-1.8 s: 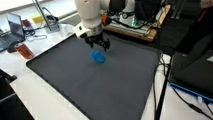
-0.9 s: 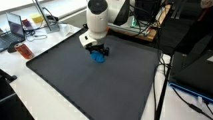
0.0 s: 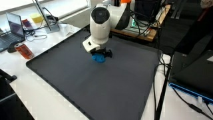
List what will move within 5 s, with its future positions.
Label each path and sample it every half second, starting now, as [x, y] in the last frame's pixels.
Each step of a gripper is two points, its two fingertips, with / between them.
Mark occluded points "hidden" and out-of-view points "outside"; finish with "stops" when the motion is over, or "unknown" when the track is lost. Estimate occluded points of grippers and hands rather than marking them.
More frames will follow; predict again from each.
blue plush toy: [99, 57] [99, 58] [100, 58] [100, 57] [98, 43] [95, 22] [93, 7] hidden hidden [103, 51] [105, 51]
gripper: [93, 55]/[105, 58] [96, 57]/[103, 59] [97, 58]/[99, 58] [100, 58]/[100, 58] [98, 46]/[98, 46] [97, 28]/[97, 28] [92, 8]/[92, 8] outside outside outside outside

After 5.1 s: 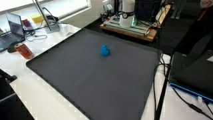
gripper: outside [81, 10]/[95, 16] [90, 21]/[104, 28] [98, 31]/[110, 41] [105, 37]/[114, 48] [110, 43]/[118, 55] [112, 43]/[119, 54] [116, 43]/[122, 55] [116, 46]/[122, 57] [115, 46]/[121, 57] [113, 44]/[118, 54]

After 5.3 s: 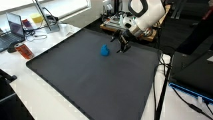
gripper: [112, 42]/[118, 52] [111, 42]/[117, 51] [110, 40]/[116, 49] [109, 39]/[116, 47] [109, 39]/[117, 47] [109, 40]/[117, 47] [106, 38]/[114, 45] [104, 39]/[114, 44] [103, 39]/[114, 42] [104, 40]/[115, 42] [103, 42]/[114, 43]

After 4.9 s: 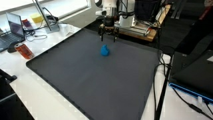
gripper: [103, 41]/[114, 42] [103, 43]/[114, 44] [102, 45]/[113, 46] [103, 45]/[113, 46] [105, 47]/[115, 48] [104, 46]/[114, 48] [99, 42]/[109, 44] [100, 42]/[110, 44] [102, 42]/[112, 43] [104, 42]/[113, 44] [98, 35]/[106, 35]

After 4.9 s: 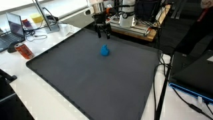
gripper: [100, 38]/[108, 39] [95, 27]/[101, 27] [96, 28]/[101, 28] [96, 32]/[100, 33] [95, 37]/[98, 39] [98, 41]/[99, 45] [100, 43]/[101, 48] [101, 44]/[103, 49] [100, 44]/[100, 49] [100, 44]/[100, 50] [101, 48]/[102, 54]

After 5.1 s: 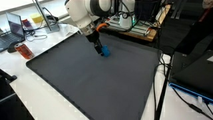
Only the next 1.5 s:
gripper: [101, 48]/[103, 55] [102, 44]/[106, 53] [100, 36]/[107, 46] [105, 30]/[115, 37]

